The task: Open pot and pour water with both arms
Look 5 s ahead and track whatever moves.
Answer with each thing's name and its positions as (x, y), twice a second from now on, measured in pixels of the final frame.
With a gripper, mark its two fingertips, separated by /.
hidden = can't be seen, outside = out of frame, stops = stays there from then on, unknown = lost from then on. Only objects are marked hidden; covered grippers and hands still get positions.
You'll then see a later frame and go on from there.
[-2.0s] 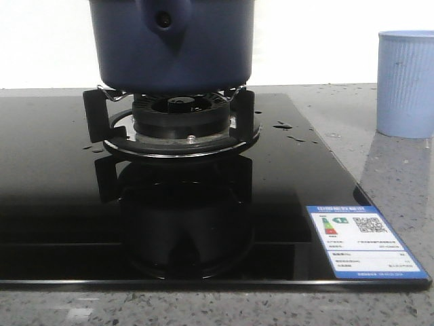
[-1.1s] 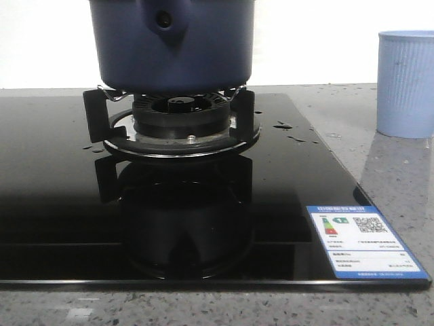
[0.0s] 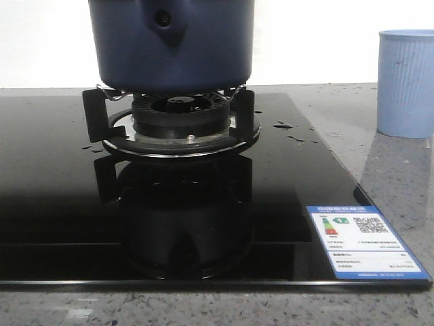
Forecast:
black right gripper: outside outside outside outside outside outside outside outside outside (392, 49)/(422, 44) (380, 61)/(409, 55)

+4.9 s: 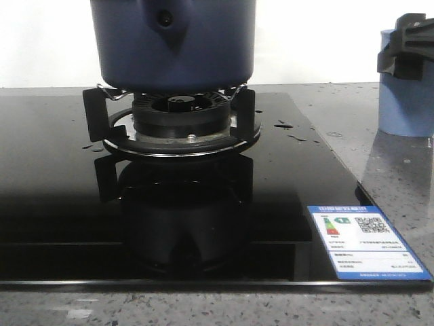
light blue ribbed cup: (409, 84) (407, 63) (405, 43) hidden hidden hidden hidden hidden hidden hidden hidden
black right gripper: (381, 65)/(410, 58) (377, 47)/(407, 41) (373, 29)/(404, 24) outside outside outside outside outside outside outside outside

